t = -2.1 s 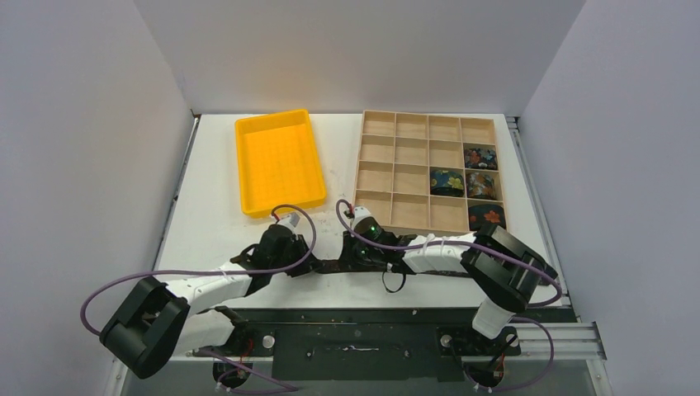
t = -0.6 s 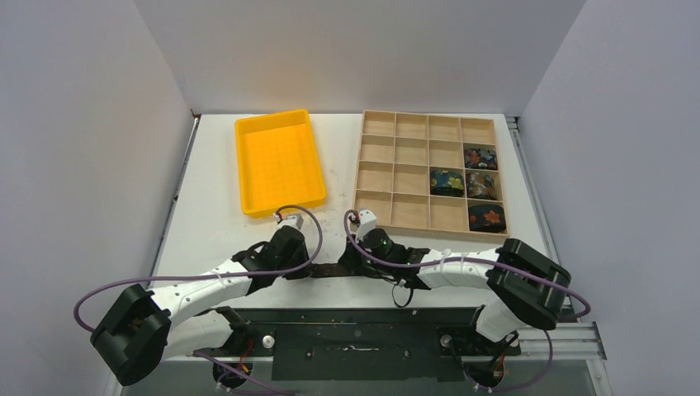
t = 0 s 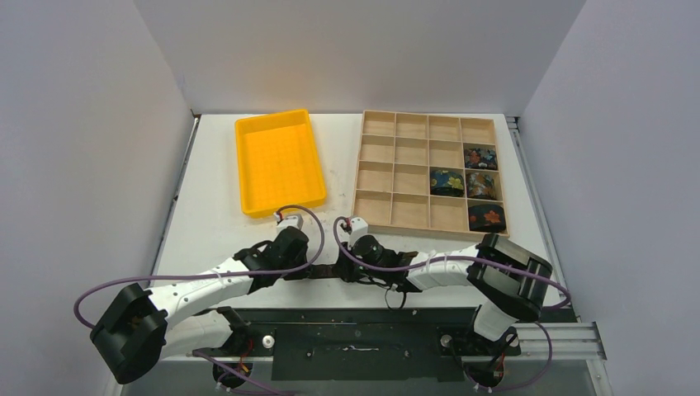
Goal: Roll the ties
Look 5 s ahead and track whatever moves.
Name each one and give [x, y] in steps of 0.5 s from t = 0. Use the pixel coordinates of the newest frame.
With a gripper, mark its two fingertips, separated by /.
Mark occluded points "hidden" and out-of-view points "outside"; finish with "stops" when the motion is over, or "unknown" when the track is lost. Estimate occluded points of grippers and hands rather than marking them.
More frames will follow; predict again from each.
dark patterned tie: [419, 268] [419, 268] [419, 268] [417, 267] [418, 266] [419, 264] [421, 262] [424, 260] [432, 259] [439, 260] [443, 261]
robot's left gripper: [305, 269]/[308, 269] [305, 269]/[308, 269] [305, 268]/[308, 267] [304, 267]/[307, 267] [307, 264]/[310, 264] [306, 262]/[309, 262] [303, 257]/[306, 257] [293, 252]/[296, 252] [306, 254]/[308, 255] [316, 254]/[319, 256] [327, 254]/[332, 256]
robot's right gripper: [332, 269]/[335, 268] [321, 269]/[323, 268] [322, 268]/[324, 267] [320, 270]/[322, 269] [311, 268]/[313, 268] [301, 268]/[303, 268] [314, 261]/[321, 260] [336, 253]/[347, 251] [368, 255]/[380, 252] [376, 257]/[389, 255] [378, 258]/[391, 256]

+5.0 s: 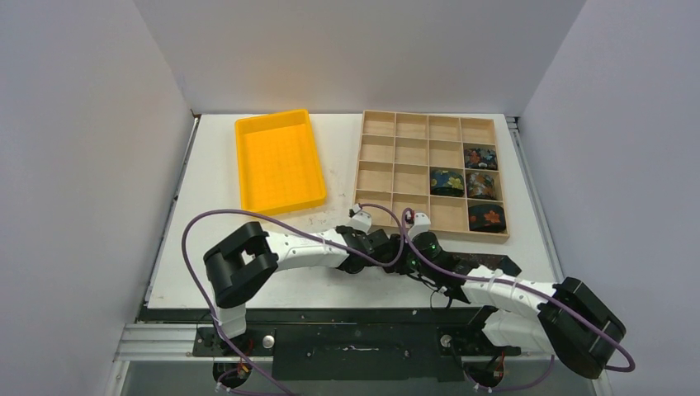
dark patterned tie: [443, 261] [443, 261] [432, 261] [421, 260] [417, 259] [417, 259] [415, 260] stops
robot's left gripper: [327, 254]/[331, 256] [322, 253]/[341, 260] [315, 246]/[342, 251] [274, 253]/[297, 242] [284, 254]/[300, 241] [287, 254]/[303, 242] [290, 254]/[305, 244] [293, 255]/[308, 246] [303, 253]/[314, 246] [307, 255]/[310, 253] [307, 257]/[308, 256]
robot's right gripper: [378, 258]/[391, 257] [380, 259]/[394, 257] [372, 251]/[395, 248] [346, 251]/[367, 251] [328, 246]/[349, 246] [325, 252]/[342, 251] [323, 252]/[332, 252] [324, 251]/[328, 251] [324, 252]/[328, 251] [325, 252]/[328, 252] [323, 246]/[337, 244]

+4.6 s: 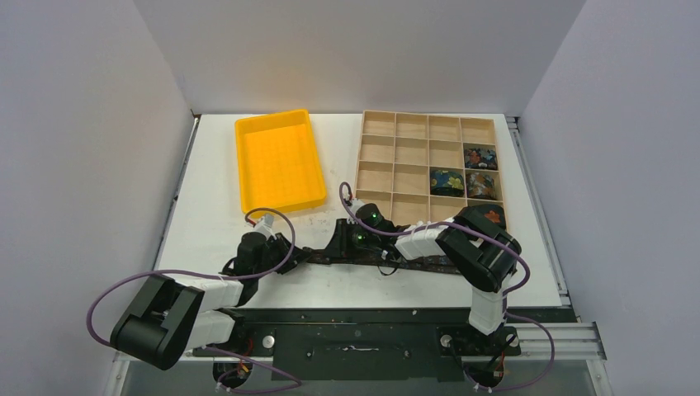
dark patterned tie: [413, 260] [410, 261] [397, 256] [391, 252] [400, 252] [411, 252] [416, 253] [415, 253] [406, 252] [392, 251] [392, 251]
robot's left gripper: [308, 255]/[310, 254] [304, 255]/[307, 255] [289, 255]/[291, 254] [278, 245]/[281, 244] [285, 241]/[288, 241] [302, 241]/[304, 241] [313, 245]/[315, 246] [319, 249]/[336, 254] [308, 241]/[339, 244] [275, 251]/[297, 238] [281, 257]/[301, 243]
robot's right gripper: [324, 252]/[328, 252] [326, 242]/[340, 240] [348, 253]/[357, 251] [361, 253]/[370, 252] [379, 255]/[387, 253] [391, 262]/[399, 262] [392, 263]/[401, 262] [392, 263]/[402, 263] [380, 255]/[395, 253] [333, 245]/[345, 242] [323, 247]/[334, 245]

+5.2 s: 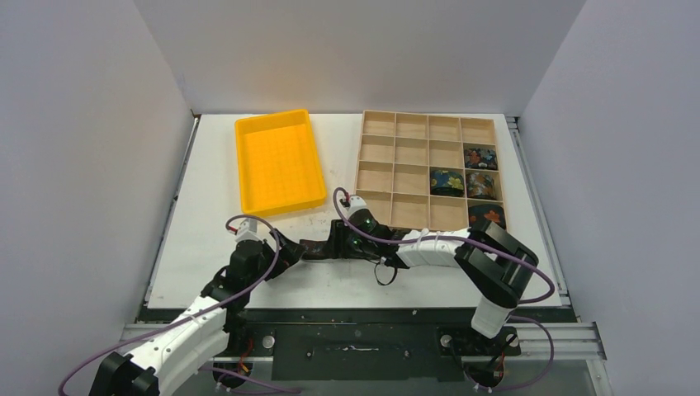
dark patterned tie: [392, 251] [392, 251] [392, 251] [392, 249] [393, 249] [394, 248] [393, 255] [392, 264] [392, 265] [397, 266] [406, 267]
robot's left gripper: [284, 260]/[304, 247] [289, 258]/[308, 247] [297, 254]/[314, 244] [304, 249]/[318, 242] [315, 250]/[321, 247] [315, 245]/[318, 244] [313, 248]/[316, 247] [311, 259]/[314, 257] [296, 258]/[300, 257] [292, 252]/[297, 252] [305, 248]/[310, 249]
robot's right gripper: [324, 250]/[334, 247] [329, 249]/[338, 248] [331, 248]/[340, 247] [332, 248]/[341, 246] [333, 248]/[342, 247] [342, 247]/[354, 245] [378, 246]/[387, 246] [381, 268]/[390, 268] [385, 266]/[398, 265] [390, 266]/[403, 266] [394, 266]/[407, 266]

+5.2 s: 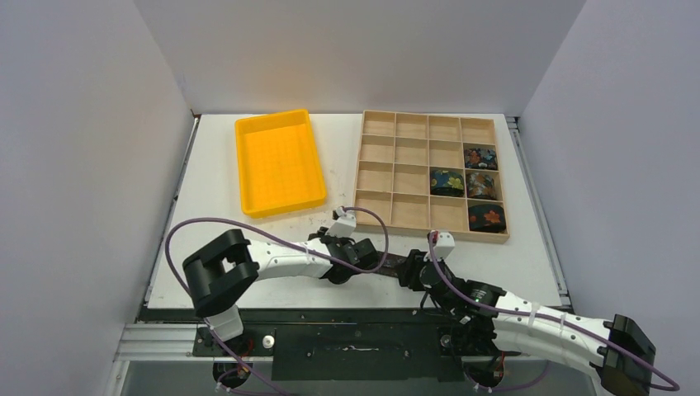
dark patterned tie: [409, 268] [409, 268] [406, 268] [390, 264] [387, 263] [385, 263] [386, 263] [387, 263] [395, 259] [413, 253] [424, 255]
robot's left gripper: [312, 248]/[316, 249] [320, 251]/[331, 256] [326, 252]/[344, 259] [318, 253]/[335, 256] [294, 244]/[304, 240] [300, 253]/[308, 250] [304, 257]/[311, 254] [303, 253]/[310, 251] [303, 260]/[310, 257] [311, 261]/[317, 260] [340, 261]/[344, 262]
robot's right gripper: [396, 267]/[409, 267] [399, 267]/[414, 268] [399, 267]/[415, 268] [395, 266]/[411, 266] [338, 249]/[350, 247] [330, 246]/[339, 244] [344, 247]/[354, 246] [379, 257]/[390, 257] [404, 257]/[416, 260] [425, 249]/[437, 255] [429, 242]/[447, 249]

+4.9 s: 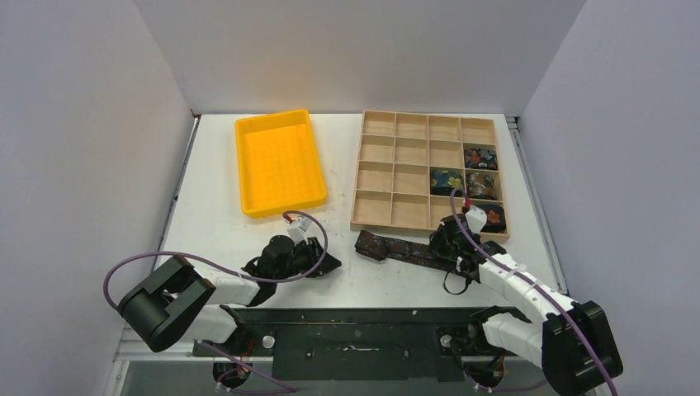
robot's left gripper: [336, 261]/[340, 261] [351, 261]/[352, 261] [374, 260]/[375, 261] [378, 252]/[379, 252] [381, 249]/[382, 249] [379, 260]/[380, 260] [377, 245]/[378, 245] [361, 269]/[362, 269] [323, 235]/[342, 232] [337, 240]/[351, 236] [351, 239]/[362, 236]
robot's right gripper: [431, 247]/[448, 255] [415, 262]/[427, 265] [419, 251]/[430, 254] [421, 250]/[433, 253] [421, 250]/[433, 253] [416, 251]/[430, 254] [416, 253]/[430, 257] [409, 257]/[423, 260] [387, 236]/[404, 240] [383, 231]/[396, 234] [389, 237]/[400, 240]

